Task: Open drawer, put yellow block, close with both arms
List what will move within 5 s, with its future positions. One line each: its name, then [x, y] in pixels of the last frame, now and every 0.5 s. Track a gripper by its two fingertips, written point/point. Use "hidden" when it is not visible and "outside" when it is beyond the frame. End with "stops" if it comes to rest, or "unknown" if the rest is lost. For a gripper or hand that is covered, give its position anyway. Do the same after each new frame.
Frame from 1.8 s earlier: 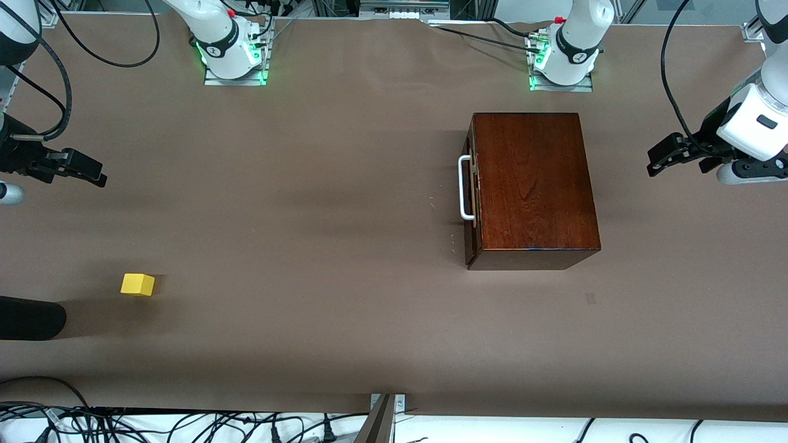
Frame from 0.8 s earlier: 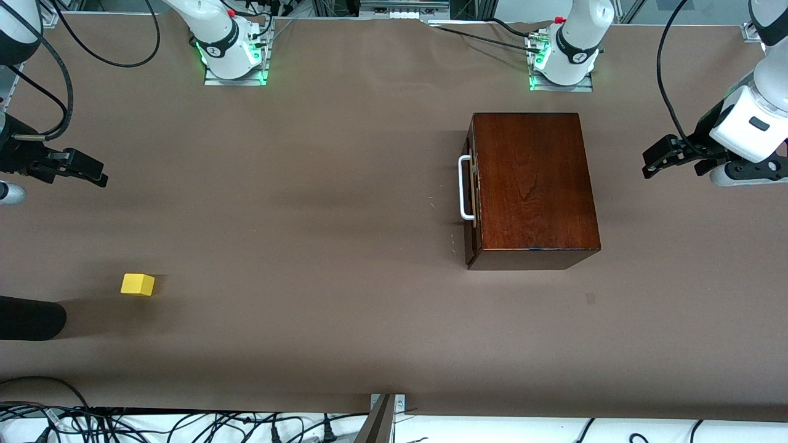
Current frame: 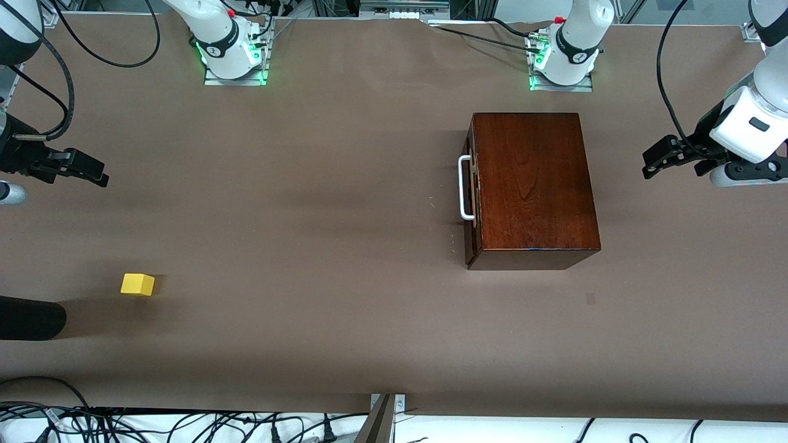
robot's left gripper: [647, 174]/[695, 171] [647, 174]/[696, 171] [647, 174]/[696, 171] [647, 174]/[696, 171] [647, 174]/[696, 171] [647, 174]/[696, 171] [647, 174]/[696, 171] [647, 174]/[696, 171] [644, 179]/[693, 177] [631, 187]/[680, 185] [565, 177]/[614, 182]

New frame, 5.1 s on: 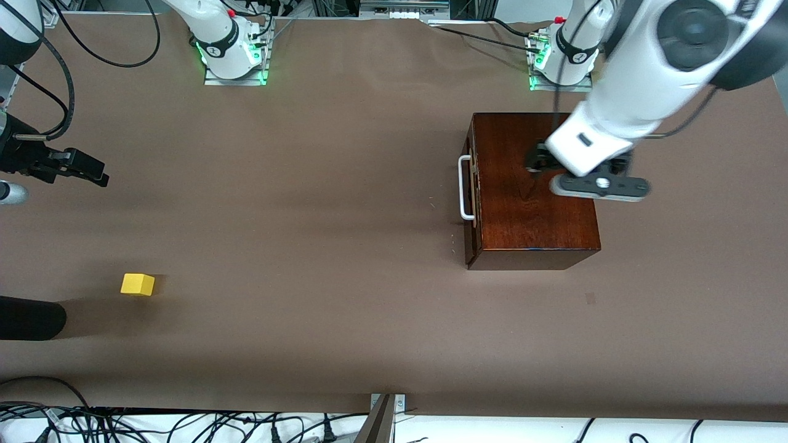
wooden drawer with white handle: [522, 190] [522, 190] [522, 190] [522, 190] [522, 190] [522, 190] [519, 190] [511, 190] [502, 190] [492, 190] [478, 190]
robot's left gripper: [538, 174]/[586, 179] [455, 160]/[498, 160] [441, 169]/[479, 170] [432, 170]/[468, 171] [429, 180]/[464, 179] [428, 186]/[463, 185] [425, 183]/[459, 181] [419, 182]/[453, 179] [412, 180]/[445, 176] [396, 177]/[429, 173] [381, 170]/[414, 166]

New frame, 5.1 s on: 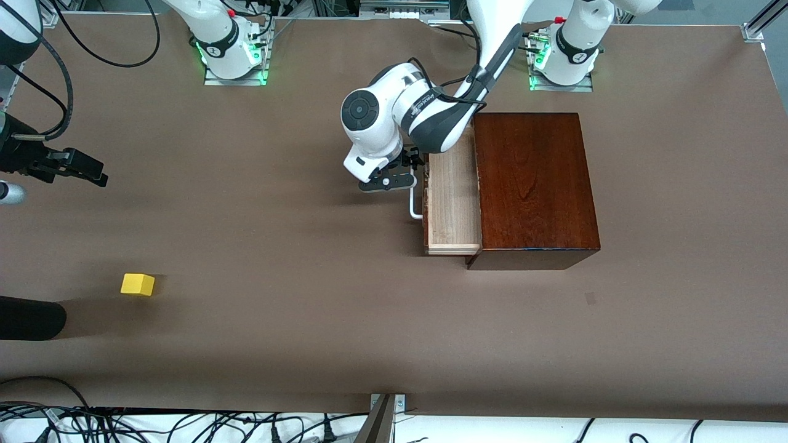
yellow block: [138, 284] [138, 284] [138, 284] [138, 284] [138, 284] [137, 284] [135, 284] [130, 278] [109, 237] [216, 206] [330, 168]
robot's left gripper: [380, 169]/[413, 165] [376, 167]/[409, 164] [372, 155]/[406, 151] [391, 131]/[433, 126] [490, 156]/[538, 149] [626, 187]/[673, 181] [634, 171]/[680, 166] [651, 170]/[697, 163] stops
robot's right gripper: [55, 178]/[103, 182] [55, 178]/[103, 182] [27, 188]/[77, 194] [26, 237]/[74, 241] [83, 274]/[122, 277] [107, 281]/[142, 283] [123, 280]/[152, 281] [122, 279]/[142, 280] [99, 233]/[123, 234] [210, 195]/[231, 206] [330, 154]/[344, 173]

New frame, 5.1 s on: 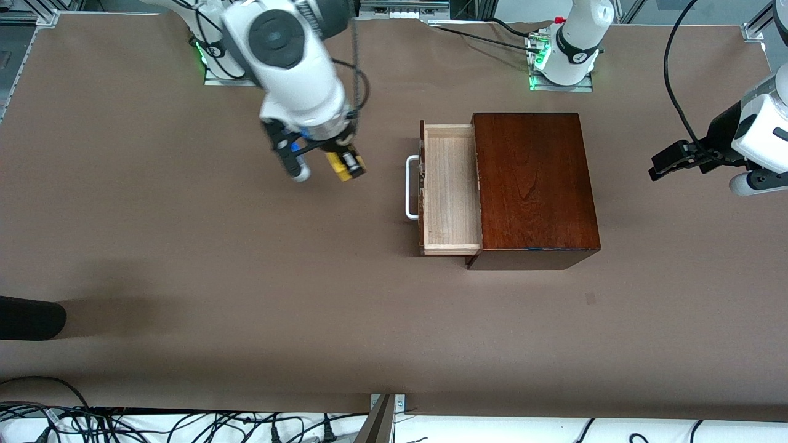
yellow block: [345, 164] [396, 162] [432, 165] [441, 168] stops
robot's left gripper: [653, 175]/[699, 168] [652, 175]/[699, 168] [652, 175]/[698, 168] [652, 175]/[698, 168] [652, 175]/[698, 168] [651, 175]/[697, 168] [654, 176]/[700, 169] [633, 187]/[678, 181] [587, 187]/[628, 174] [497, 164]/[532, 140] [426, 151]/[442, 137]
robot's right gripper: [343, 151]/[355, 171] [420, 141]/[422, 162] [444, 152]/[444, 172] [446, 163]/[446, 182] [447, 155]/[446, 188] [412, 142]/[417, 181] [310, 151]/[331, 190] [203, 172]/[237, 203] [125, 173]/[168, 192] [74, 165]/[119, 174] [59, 163]/[107, 169]

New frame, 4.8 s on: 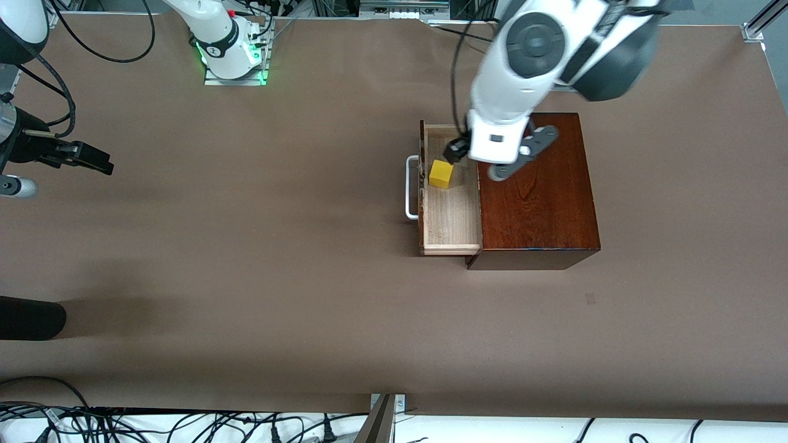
yellow block: [441, 174] [441, 174] [441, 174] [441, 174] [441, 174] [443, 176] [449, 177] [459, 177] hidden hidden hidden
wooden drawer with white handle: [470, 190] [470, 190] [470, 190] [470, 190] [472, 190] [476, 191] [482, 191] [492, 191] [504, 190] [516, 190] [522, 190]
robot's left gripper: [453, 157]/[484, 134] [410, 151]/[413, 147] [386, 168]/[386, 168] [392, 181]/[392, 181] [400, 189]/[400, 188] [403, 192]/[404, 192] [408, 192]/[408, 192] [419, 192]/[419, 192] [454, 203]/[454, 202] [460, 199]/[461, 199] [463, 200]/[485, 180]

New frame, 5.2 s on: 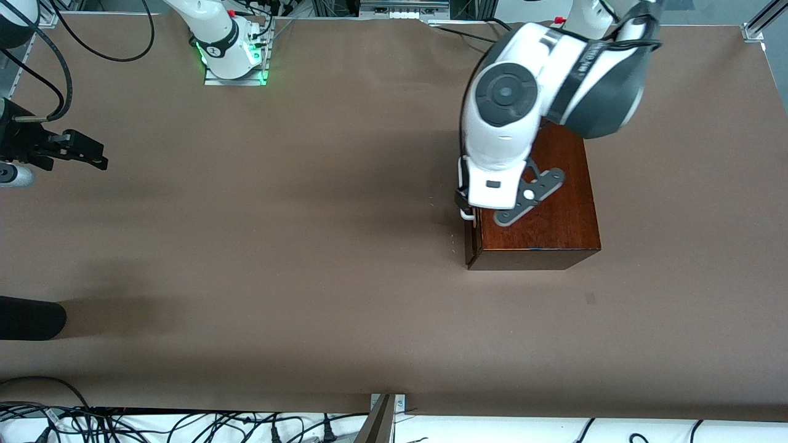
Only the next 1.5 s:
robot's left gripper: [474, 203]/[508, 177] [562, 211]/[606, 192] [629, 200]/[682, 196] [641, 180]/[694, 180]

